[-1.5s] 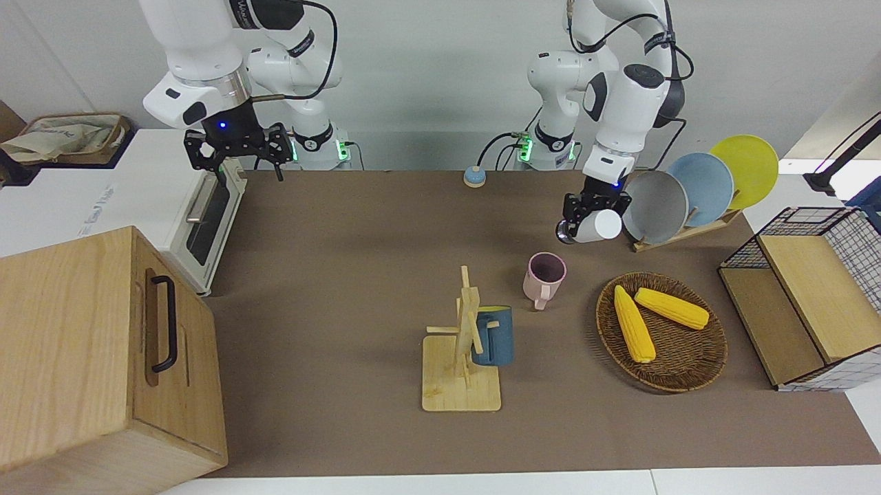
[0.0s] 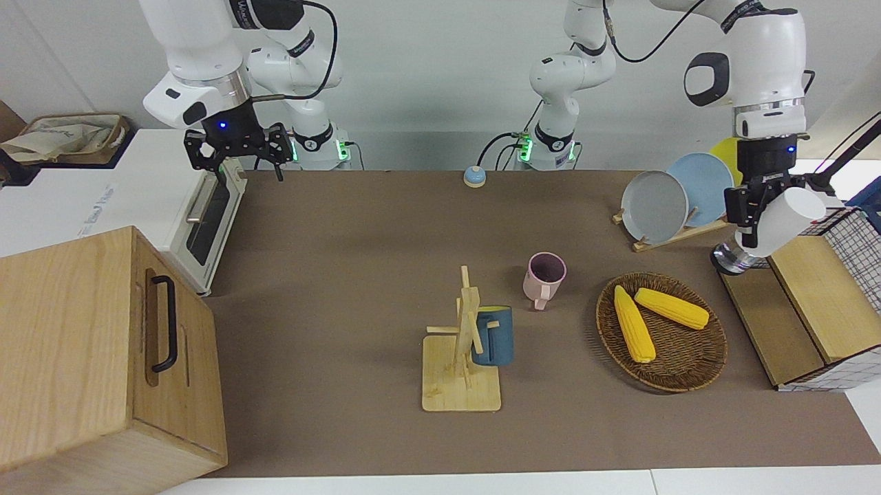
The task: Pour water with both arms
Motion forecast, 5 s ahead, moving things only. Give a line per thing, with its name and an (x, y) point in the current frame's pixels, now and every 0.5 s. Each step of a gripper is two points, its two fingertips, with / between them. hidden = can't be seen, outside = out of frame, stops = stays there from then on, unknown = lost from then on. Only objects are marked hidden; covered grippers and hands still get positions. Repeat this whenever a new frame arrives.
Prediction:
white bottle with silver cap: (774, 228) (836, 235) (875, 240) (873, 260) (869, 268) stops
right gripper: (749, 246)/(772, 235) (813, 253)/(833, 242) (856, 256)/(874, 246) (858, 270)/(876, 261) (855, 278)/(873, 268) (851, 275)/(877, 266) (829, 268)/(876, 258) (811, 239)/(860, 230) (794, 206)/(843, 199) (731, 207)/(779, 200) (667, 207)/(716, 201)

